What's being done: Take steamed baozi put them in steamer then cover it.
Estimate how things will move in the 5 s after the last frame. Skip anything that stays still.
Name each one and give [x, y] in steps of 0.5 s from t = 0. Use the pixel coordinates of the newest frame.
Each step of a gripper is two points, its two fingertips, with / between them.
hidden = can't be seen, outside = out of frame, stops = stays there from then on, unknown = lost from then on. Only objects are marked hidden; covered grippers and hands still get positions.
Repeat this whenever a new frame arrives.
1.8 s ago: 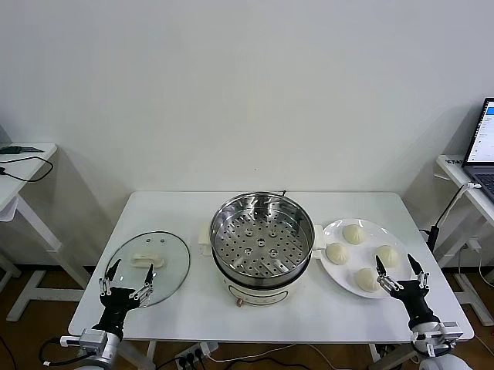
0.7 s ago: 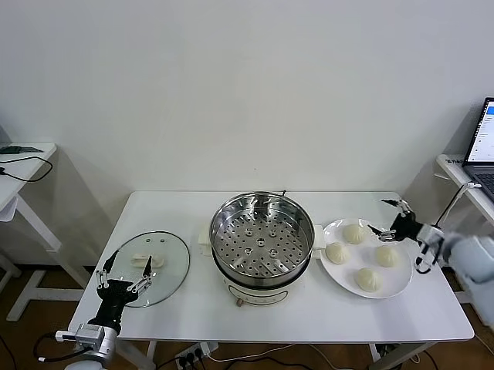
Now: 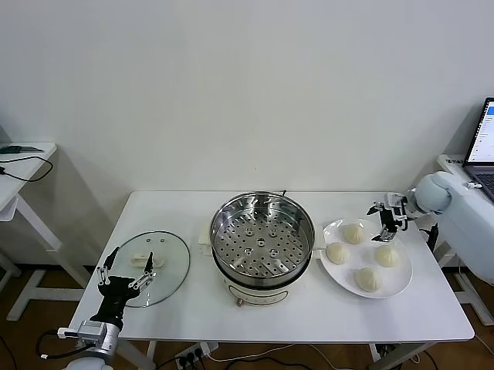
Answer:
white baozi: [354, 234] [354, 234] [354, 234] [352, 234] [356, 228] [354, 199] [325, 186] [282, 200] [268, 214] [265, 217] [263, 220]
robot's left gripper: [116, 249]/[151, 254] [115, 250]/[150, 255] [115, 250]/[150, 255] [115, 251]/[150, 256] [114, 250]/[150, 255] [111, 254]/[147, 259] [105, 255]/[142, 260] [94, 254]/[131, 258] [91, 253]/[129, 257] [94, 253]/[131, 258] [97, 252]/[134, 257]
robot's right gripper: [370, 217]/[374, 242] [361, 222]/[366, 245] [359, 224]/[363, 247] [358, 226]/[361, 245] [360, 221]/[364, 238] [355, 187]/[366, 205] [314, 182]/[334, 194] [274, 199]/[296, 205] [262, 212]/[282, 216] [258, 218]/[279, 221] [265, 203]/[293, 212]

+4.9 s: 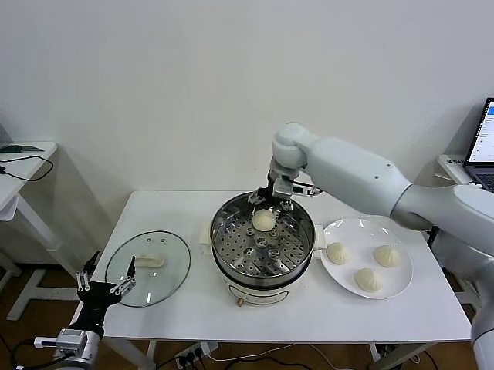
white baozi: [337, 253] [337, 253] [337, 253] [337, 253] [337, 253] [337, 253] [340, 242] [343, 229] [340, 214] [293, 220] [257, 233]
robot's left gripper: [96, 253]/[133, 258] [102, 253]/[139, 258] [107, 253]/[144, 259] [110, 251]/[146, 257] [110, 252]/[147, 258] [110, 253]/[146, 259] [110, 252]/[146, 258] [109, 250]/[146, 256] [105, 250]/[142, 256] [100, 249]/[138, 254] [98, 247]/[135, 253]
robot's right gripper: [259, 209]/[287, 217] [318, 194]/[342, 215] [351, 219]/[364, 246] [349, 238]/[355, 263] [342, 241]/[346, 266] [341, 242]/[344, 266] [343, 244]/[346, 264] [353, 232]/[355, 252] [343, 205]/[346, 228] [295, 207]/[299, 231] [258, 225]/[263, 249]

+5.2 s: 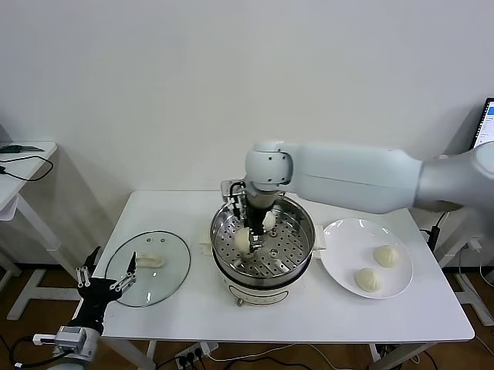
white baozi: [245, 240] [235, 239] stops
white baozi: [368, 280] [368, 280] [368, 280] [368, 280] [368, 280] [368, 280] [368, 279] [368, 279] [368, 278] [353, 240] [338, 201]
robot's left gripper: [97, 248]/[134, 253] [97, 250]/[134, 255] [100, 248]/[138, 254] [104, 250]/[141, 256] [107, 249]/[144, 255] [108, 249]/[145, 256] [108, 251]/[145, 257] [108, 251]/[145, 257] [109, 251]/[146, 258] [108, 250]/[145, 257] [106, 249]/[143, 256]
robot's right gripper: [251, 229]/[256, 251] [241, 227]/[245, 250] [255, 212]/[260, 239] [330, 212]/[340, 240] [370, 242]/[382, 271] [375, 260]/[385, 287] [371, 265]/[381, 293] [370, 270]/[377, 292] [370, 269]/[377, 290] [370, 233]/[377, 254] [334, 192]/[350, 213]

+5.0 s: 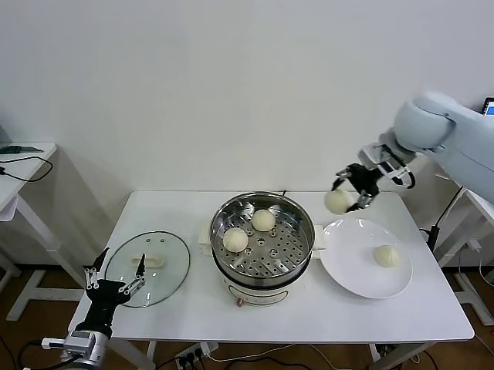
white baozi: [338, 201] [300, 218] [277, 238] [269, 253] [266, 258] [263, 262] stops
robot's right gripper: [334, 192]/[350, 213] [288, 208]/[311, 219] [271, 238]/[296, 242] [259, 253]/[285, 253] [257, 265]/[281, 263] [252, 264]/[283, 262] [278, 224]/[310, 233] [349, 213]/[370, 238] [384, 226]/[396, 253] [392, 236]/[401, 261] [388, 243]/[397, 268]

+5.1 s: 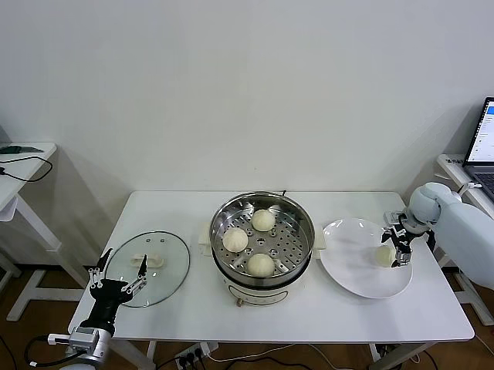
white baozi: [387, 256] [387, 256] [386, 256] [386, 249] [376, 228] [348, 217] [314, 226] [294, 234] [288, 239] [287, 244] [287, 245]
robot's right gripper: [388, 244]/[397, 268] [388, 246]/[397, 270] [388, 248]/[395, 268] [388, 245]/[396, 265] [381, 216]/[389, 238] [346, 203]/[354, 227] [314, 214]/[321, 239] [296, 221]/[302, 245] [291, 229]/[296, 251] [290, 228]/[297, 254] [292, 217]/[298, 245]

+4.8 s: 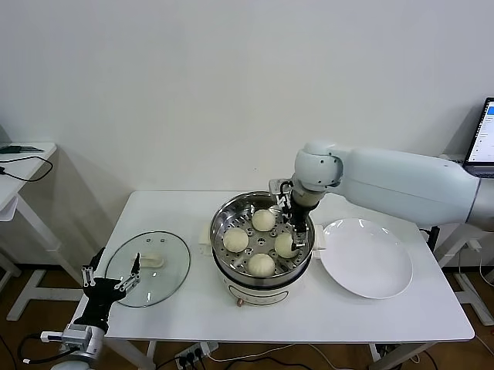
robot's left gripper: [102, 249]/[138, 254] [105, 246]/[141, 252] [102, 237]/[139, 243] [104, 231]/[142, 237] [106, 237]/[143, 245] [123, 256]/[147, 273] [133, 263]/[145, 281] [136, 252]/[144, 270] [139, 244]/[146, 261] [142, 236]/[149, 253] [146, 240]/[149, 248]
robot's right gripper: [291, 223]/[298, 251] [296, 202]/[298, 230] [305, 153]/[292, 179] [348, 150]/[320, 165] [370, 203]/[338, 206] [378, 223]/[345, 222] [380, 229]/[347, 227] [379, 231]/[346, 229] [377, 233]/[345, 231] stops

